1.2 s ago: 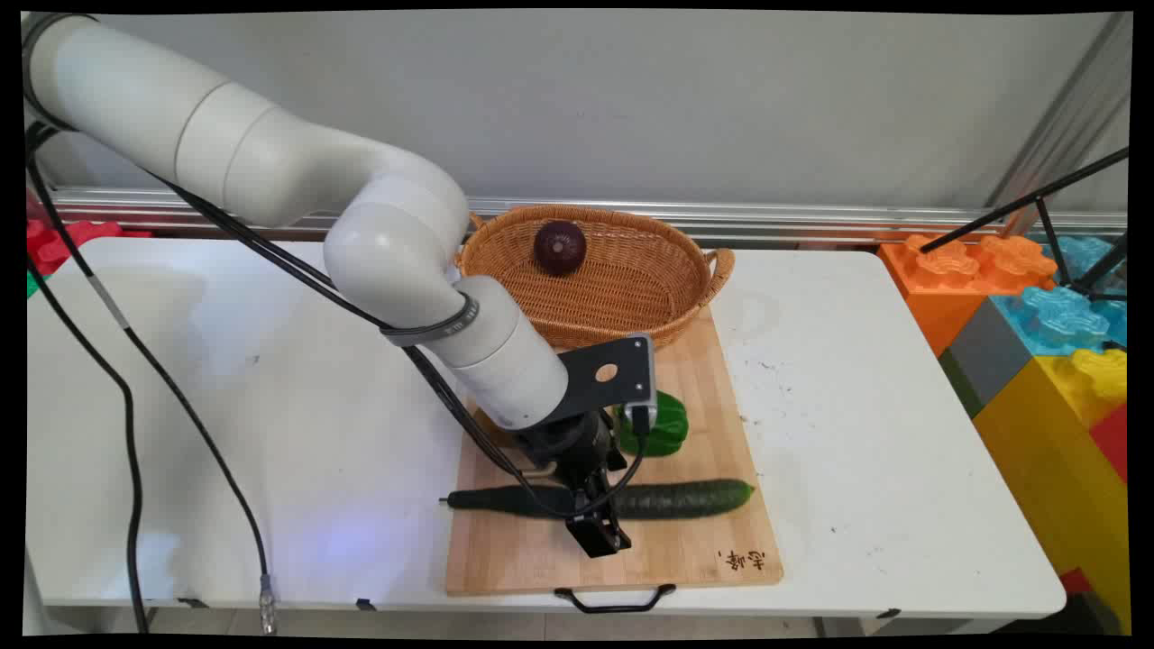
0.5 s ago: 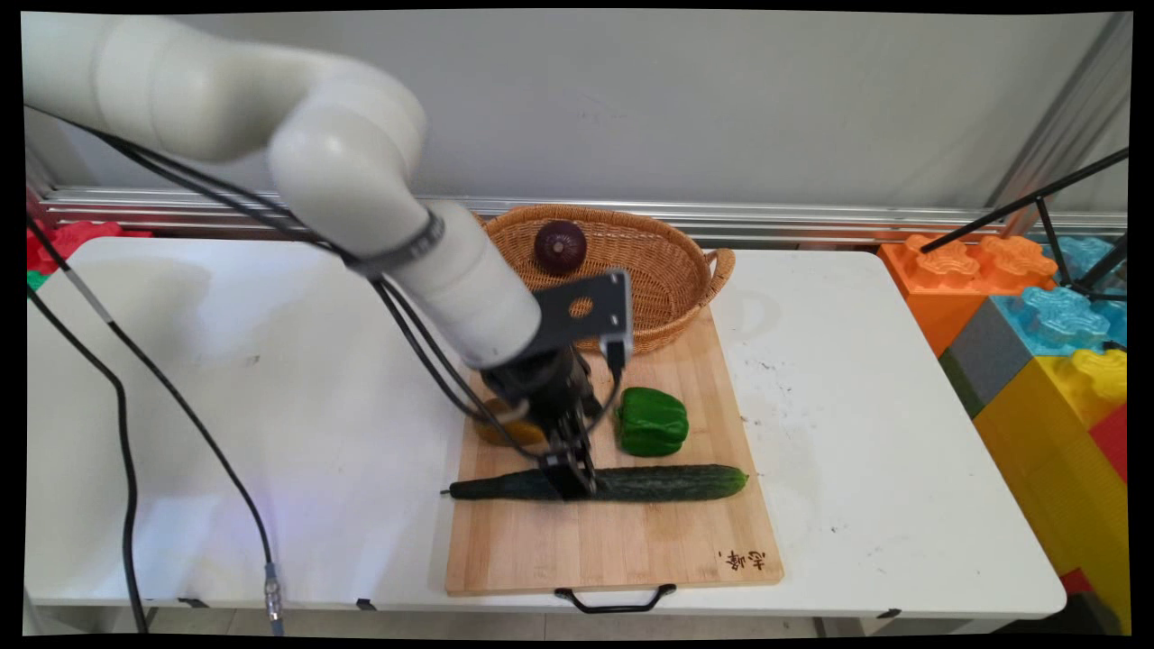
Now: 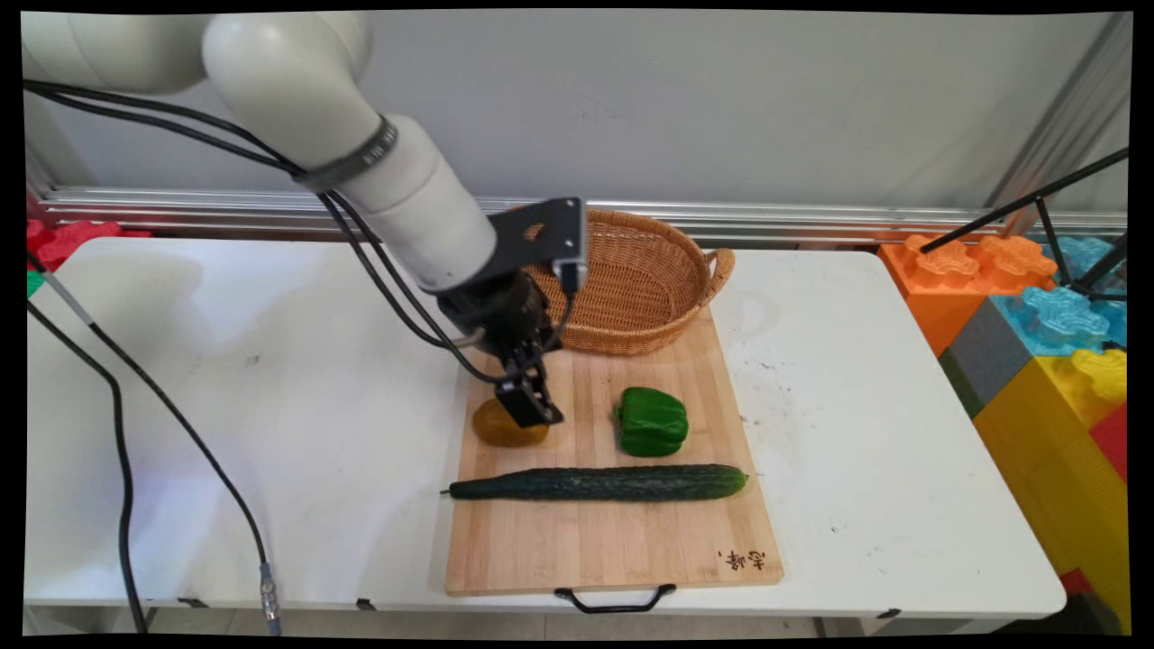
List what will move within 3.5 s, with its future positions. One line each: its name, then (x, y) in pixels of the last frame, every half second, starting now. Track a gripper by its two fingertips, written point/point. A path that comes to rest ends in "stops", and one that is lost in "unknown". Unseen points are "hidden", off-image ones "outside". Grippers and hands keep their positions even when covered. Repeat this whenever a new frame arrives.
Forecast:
yellow potato: (512, 422) (512, 422) (512, 422) (512, 422) (521, 410) (569, 336) (561, 234) (530, 245)
black robot gripper: (550, 420)/(552, 348) (530, 420)/(536, 353) (515, 429)/(526, 365) (510, 441)/(523, 385) (523, 427)/(529, 389) (573, 346)/(571, 314) (573, 242)/(566, 215) (545, 252)/(537, 226)

